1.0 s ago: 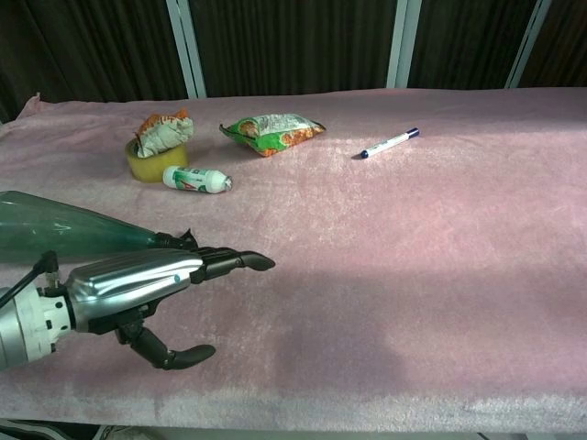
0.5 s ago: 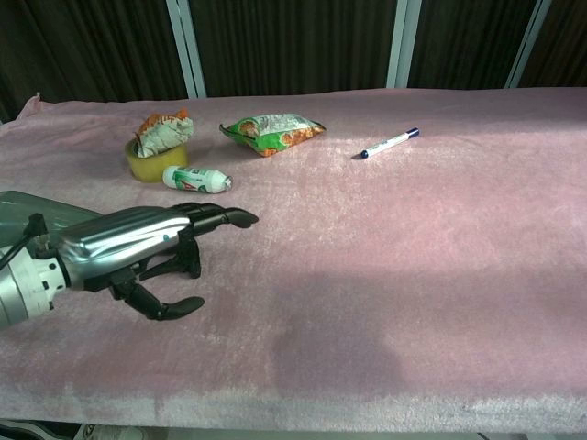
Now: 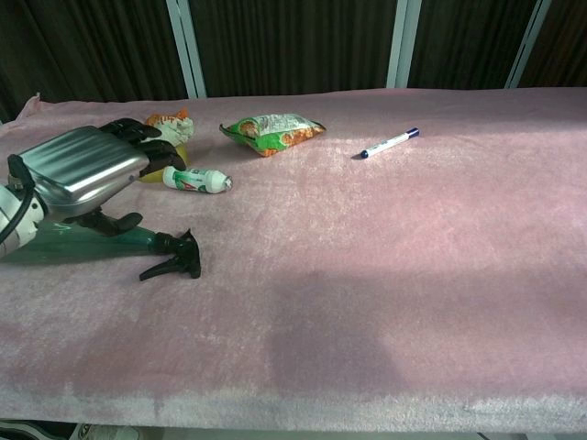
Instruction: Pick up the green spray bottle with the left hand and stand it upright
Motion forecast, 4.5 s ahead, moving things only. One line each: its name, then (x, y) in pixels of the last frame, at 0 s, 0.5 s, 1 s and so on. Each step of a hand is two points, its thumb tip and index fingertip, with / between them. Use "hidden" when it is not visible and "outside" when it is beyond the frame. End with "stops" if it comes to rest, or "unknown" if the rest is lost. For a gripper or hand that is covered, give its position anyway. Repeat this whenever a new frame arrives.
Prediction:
green spray bottle: (81, 235) (81, 235) (78, 236) (83, 225) (101, 160) (114, 94) (116, 138) (118, 148) (120, 152) (110, 152)
left robot hand: (140, 216)/(183, 168) (107, 263)/(150, 209) (110, 265)/(141, 225) (125, 251)/(149, 222) (128, 170)/(146, 120) (105, 38)/(99, 7) (101, 91)/(93, 58) (106, 107)/(97, 74) (107, 115)/(104, 74) (99, 114)/(95, 60)

